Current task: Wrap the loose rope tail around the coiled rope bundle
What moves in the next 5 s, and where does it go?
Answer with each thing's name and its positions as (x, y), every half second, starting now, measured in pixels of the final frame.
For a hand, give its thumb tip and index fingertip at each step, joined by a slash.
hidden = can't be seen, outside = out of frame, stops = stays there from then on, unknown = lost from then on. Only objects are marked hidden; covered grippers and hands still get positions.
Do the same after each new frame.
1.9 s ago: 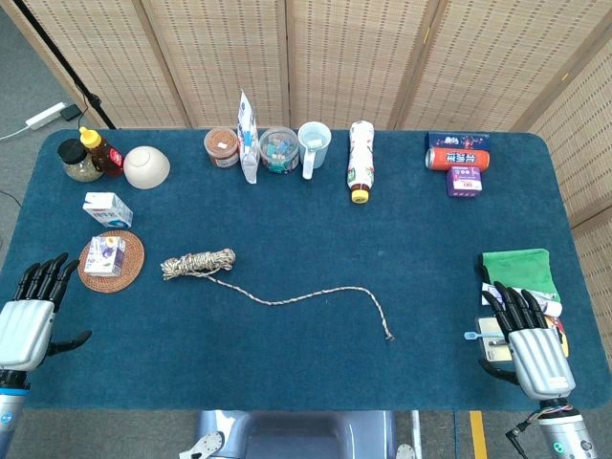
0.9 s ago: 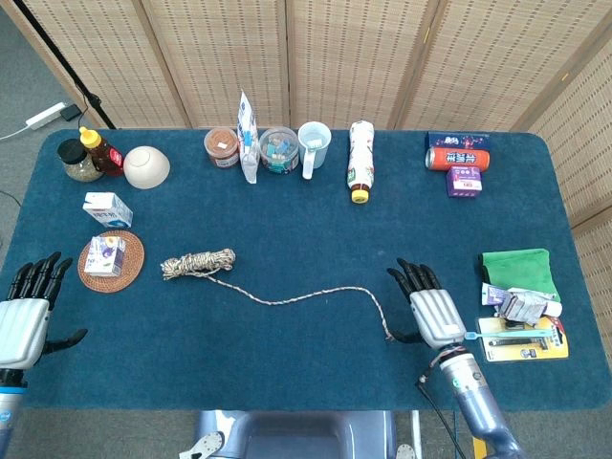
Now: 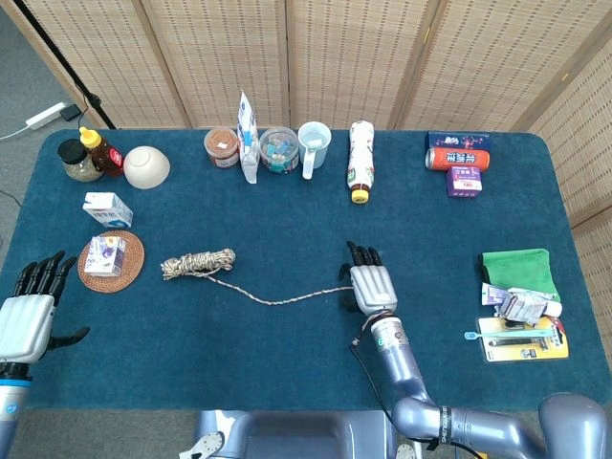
left robot hand: (89, 329)/(76, 257) (89, 330)/(76, 259) (91, 331)/(79, 260) (93, 332)/(81, 261) (96, 332)/(87, 261) (133, 317)/(139, 250) (174, 295)/(186, 232) (183, 287)/(199, 229) (188, 282)/(203, 242) (192, 279)/(204, 250) (199, 272)/(211, 247)
right robot hand: (342, 297)/(340, 277) (350, 297)/(349, 282) (352, 295)/(352, 284) (354, 294)/(354, 286) (356, 294)/(356, 287) (358, 292)/(358, 286) (362, 290)/(362, 283) stops

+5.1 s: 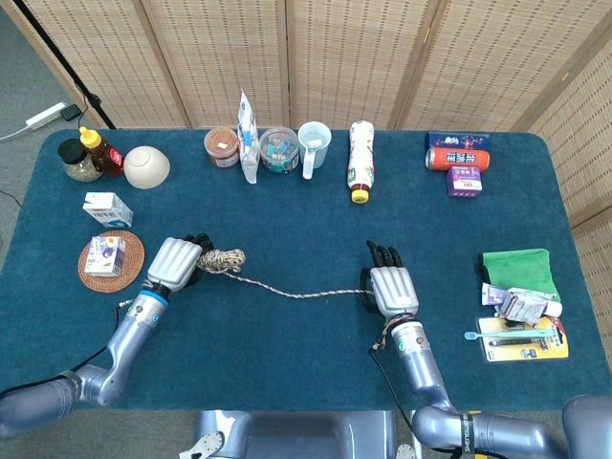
coiled beige rope with loose tail: (228, 268) (251, 259) (278, 264) (288, 261) (294, 266) (297, 270) (299, 273) (301, 278) (302, 285) (306, 285) (312, 272)
left robot hand: (201, 271)/(212, 247) (226, 262)/(239, 236) (259, 269)/(273, 243) (268, 263)/(281, 240) (278, 270)/(291, 247) (286, 276)/(301, 253) (288, 283)/(304, 258) (289, 290)/(305, 264) (288, 295)/(305, 273) (286, 295)/(305, 274) (291, 280)/(310, 257)
right robot hand: (362, 295)/(362, 288) (348, 293)/(347, 285) (333, 274)/(333, 266) (329, 265)/(329, 256) (302, 257)/(301, 249) (289, 241)/(289, 232) (299, 212)/(299, 203) (311, 186)/(313, 177) (324, 174)/(327, 166) (350, 188)/(353, 180) (350, 218)/(352, 210)

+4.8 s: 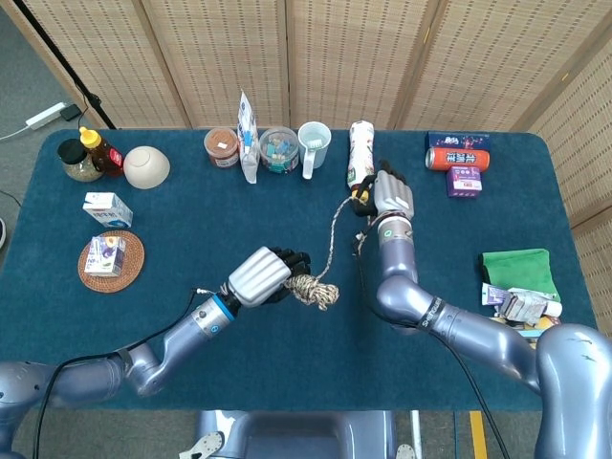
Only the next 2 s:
coiled beige rope with loose tail: (310, 281) (316, 259) (318, 248) (318, 235) (318, 231)
left robot hand: (289, 290)/(309, 268) (295, 266)/(313, 240) (297, 249)/(312, 223) (295, 237)/(309, 209) (295, 233)/(309, 206)
right robot hand: (355, 203)/(357, 195) (342, 240)/(344, 232) (338, 277)/(339, 269) (344, 296)/(344, 288) (353, 305)/(353, 296)

